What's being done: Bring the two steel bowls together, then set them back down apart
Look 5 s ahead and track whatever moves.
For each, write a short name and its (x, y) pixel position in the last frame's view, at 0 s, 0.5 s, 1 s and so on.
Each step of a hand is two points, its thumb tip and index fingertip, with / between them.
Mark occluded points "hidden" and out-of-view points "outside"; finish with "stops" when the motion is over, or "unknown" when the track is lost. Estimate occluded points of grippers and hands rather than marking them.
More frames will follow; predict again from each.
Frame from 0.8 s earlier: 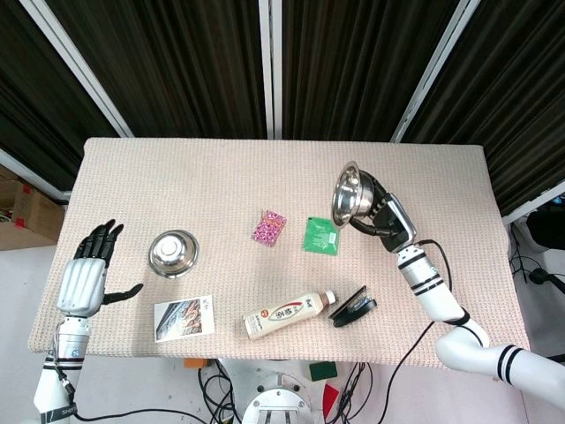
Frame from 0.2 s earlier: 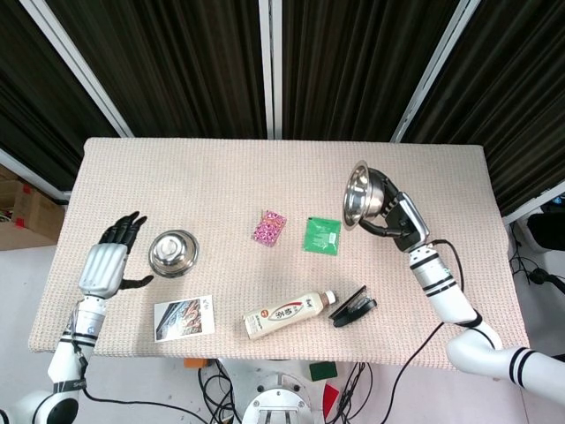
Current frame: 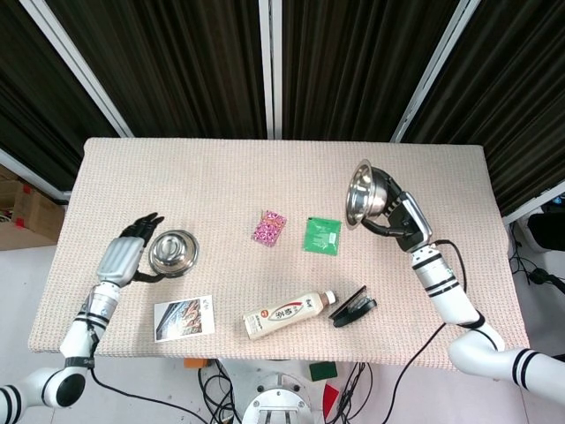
steel bowl: (173, 254) (173, 254) (173, 254) (177, 229) (205, 207) (233, 205) (242, 204) (233, 198) (233, 198) (241, 199) (203, 196)
steel bowl: (365, 194) (362, 195) (365, 195) (357, 203) (320, 210) (288, 207) (277, 201) (275, 198) (273, 197) (268, 198) (304, 199)
left robot hand: (163, 276)/(163, 218) (171, 275)/(178, 219) (173, 274)/(182, 228) (182, 250)/(180, 205) (211, 232)/(206, 179) (237, 232)/(234, 175) (245, 232)/(241, 174) (237, 226)/(232, 168) (238, 226)/(233, 167) (245, 228)/(241, 169) (210, 223)/(202, 167)
right robot hand: (362, 221)/(373, 169) (360, 222)/(370, 170) (363, 221)/(374, 170) (355, 227)/(364, 178) (320, 234)/(325, 184) (289, 233)/(291, 182) (278, 227)/(280, 176) (276, 224)/(280, 173) (273, 223)/(277, 172) (267, 226)/(271, 173) (298, 226)/(303, 173)

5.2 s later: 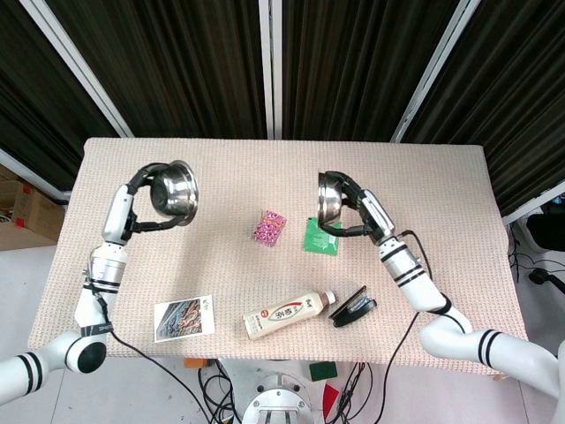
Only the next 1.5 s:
steel bowl: (175, 193) (132, 226) (147, 235) (154, 239)
steel bowl: (329, 200) (391, 228) (421, 256) (408, 262)
left robot hand: (183, 218)/(172, 166) (137, 248)/(135, 198) (146, 257)/(144, 196) (148, 255)/(133, 198)
right robot hand: (321, 226)/(327, 173) (389, 254)/(390, 203) (424, 279)/(427, 227) (419, 276)/(429, 218)

